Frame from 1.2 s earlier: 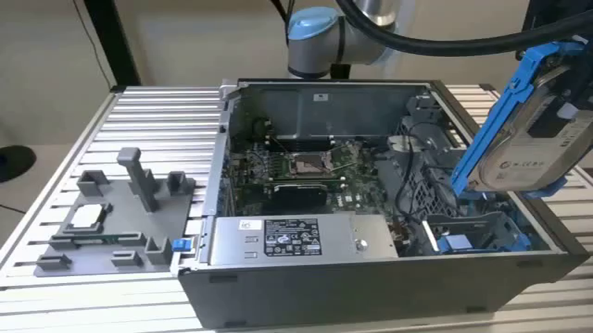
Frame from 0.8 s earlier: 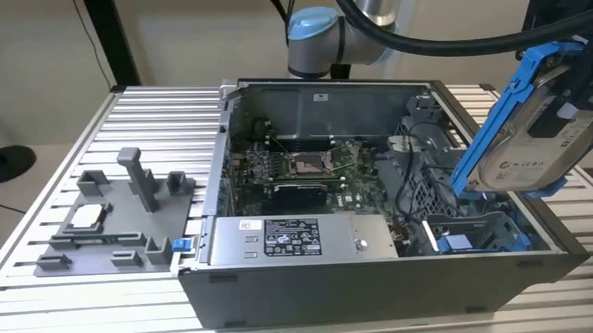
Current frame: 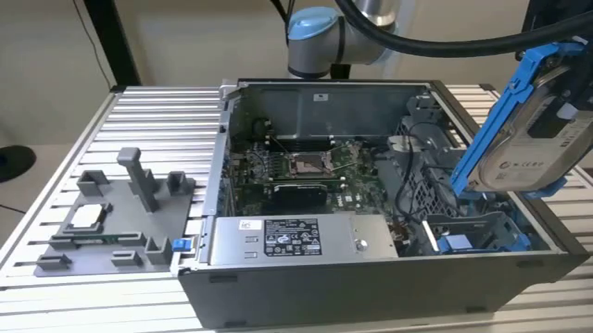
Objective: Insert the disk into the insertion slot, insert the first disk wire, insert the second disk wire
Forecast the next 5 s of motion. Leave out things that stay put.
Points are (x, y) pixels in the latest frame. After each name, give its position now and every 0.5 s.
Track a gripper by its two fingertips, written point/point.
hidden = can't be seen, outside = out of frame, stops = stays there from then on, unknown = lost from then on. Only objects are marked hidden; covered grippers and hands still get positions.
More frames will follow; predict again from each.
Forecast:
hard disk in blue caddy: (540, 124) (538, 127) (536, 130) (534, 132) (532, 135) (530, 139) (529, 142) (527, 146) (526, 150) (526, 153) (524, 156)
gripper: (532, 125)/(532, 125) (528, 129)/(528, 129) (525, 135)/(525, 135) (524, 137)/(524, 137) (523, 137)/(523, 137) (523, 138)/(523, 138) (520, 142)/(520, 142) (519, 147)/(519, 147) (519, 151)/(519, 151) (519, 154)/(519, 154) (518, 156)/(518, 156)

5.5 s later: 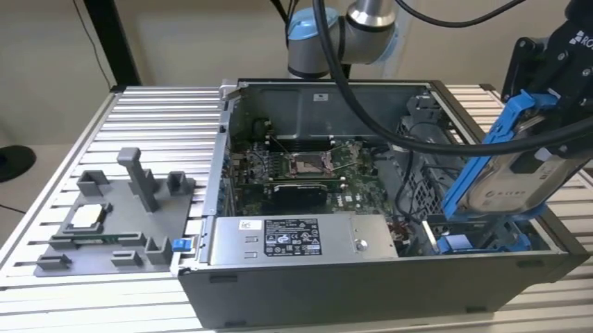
hard disk in blue caddy: (522, 159) (518, 163) (515, 167) (512, 170) (511, 172) (511, 175) (511, 176) (511, 176) (509, 178) stops
gripper: (514, 160)/(514, 160) (511, 162)/(511, 162) (508, 166)/(508, 166) (506, 169)/(506, 169) (505, 172)/(505, 172) (504, 174)/(504, 174) (504, 175)/(504, 175) (503, 175)/(503, 175) (502, 177)/(502, 177) stops

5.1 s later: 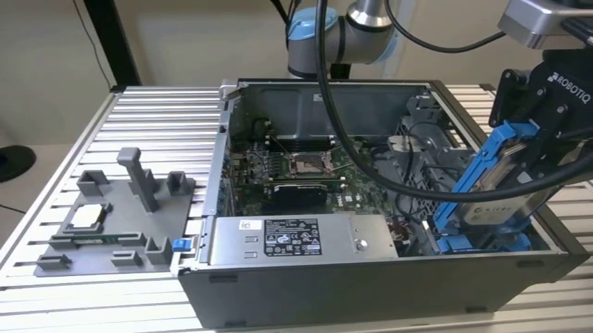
hard disk in blue caddy: (508, 180) (507, 180) (505, 180) (504, 179) (502, 179) (500, 181) (499, 183) stops

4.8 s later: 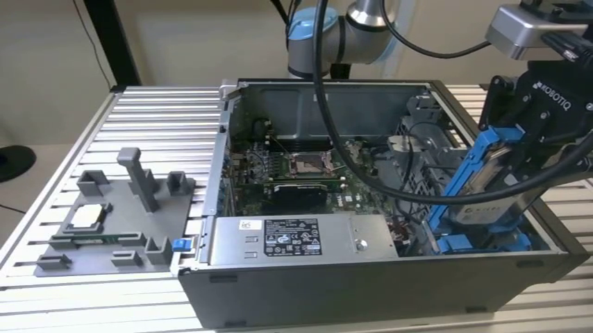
hard disk in blue caddy: (498, 184) (495, 188) (493, 191) (491, 195) (488, 199) (488, 200) (487, 201) (487, 201) (486, 203) (483, 207) (481, 210)
gripper: (489, 181)/(489, 181) (488, 183)/(488, 183) (486, 187)/(486, 187) (483, 193)/(483, 193) (481, 196)/(481, 196) (480, 196)/(480, 196) (480, 198)/(480, 198) (479, 198)/(479, 198) (478, 199)/(478, 199) (475, 204)/(475, 204) (472, 208)/(472, 208)

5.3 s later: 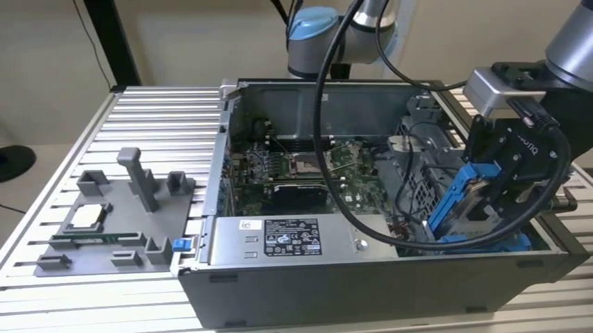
hard disk in blue caddy: (480, 211) (480, 211) (475, 219) (464, 239) (457, 252) stops
gripper: (472, 208)/(472, 208) (472, 208)/(472, 208) (472, 208)/(472, 208) (462, 175)/(497, 232) (462, 175)/(497, 232) (463, 173)/(498, 231) (469, 163)/(508, 220) (475, 151)/(516, 209) (469, 142)/(507, 196) (463, 139)/(500, 189) (460, 140)/(499, 189)

